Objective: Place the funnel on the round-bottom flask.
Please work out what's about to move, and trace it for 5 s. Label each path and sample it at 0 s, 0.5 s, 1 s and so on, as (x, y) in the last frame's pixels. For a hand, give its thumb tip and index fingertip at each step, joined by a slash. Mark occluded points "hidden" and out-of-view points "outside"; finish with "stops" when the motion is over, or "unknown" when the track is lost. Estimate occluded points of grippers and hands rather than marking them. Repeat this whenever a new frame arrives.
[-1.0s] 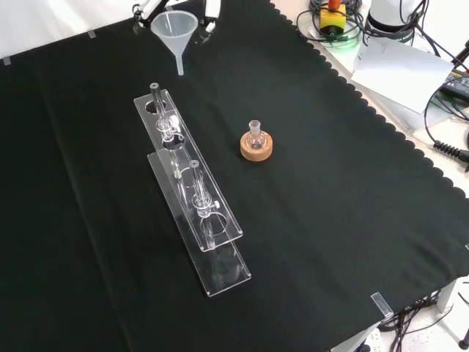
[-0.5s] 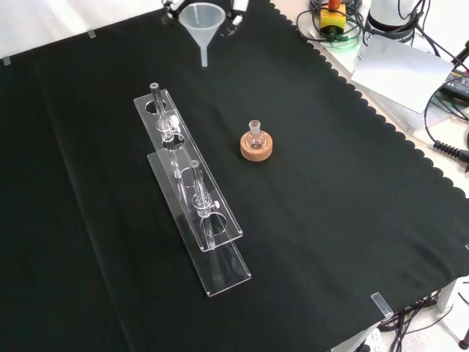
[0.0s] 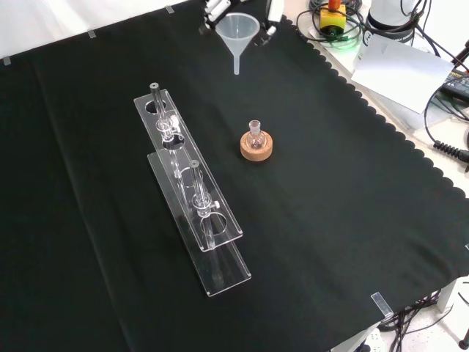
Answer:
translucent plastic funnel: (237, 34) (255, 54) (264, 67) (265, 77) (261, 83) (258, 88) (256, 91) (255, 93) (255, 96) stops
white five-fingered robot hand: (259, 42)/(204, 30) (276, 60)/(224, 51) (284, 73)/(234, 66) (285, 83)/(235, 76) (281, 89)/(232, 83) (278, 94)/(230, 88) (275, 97)/(228, 91) (275, 99)/(227, 94) (274, 101)/(227, 97) stops

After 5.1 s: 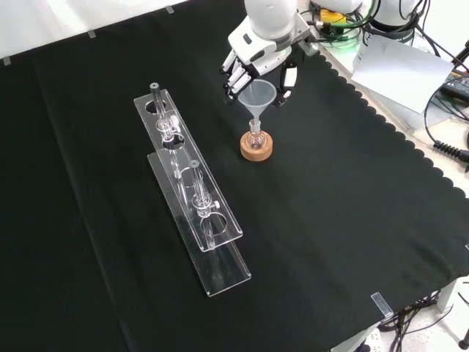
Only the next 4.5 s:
translucent plastic funnel: (257, 98) (259, 100) (256, 100) (255, 101) (256, 101) (256, 101) (256, 102) (256, 104) (251, 110) (251, 110)

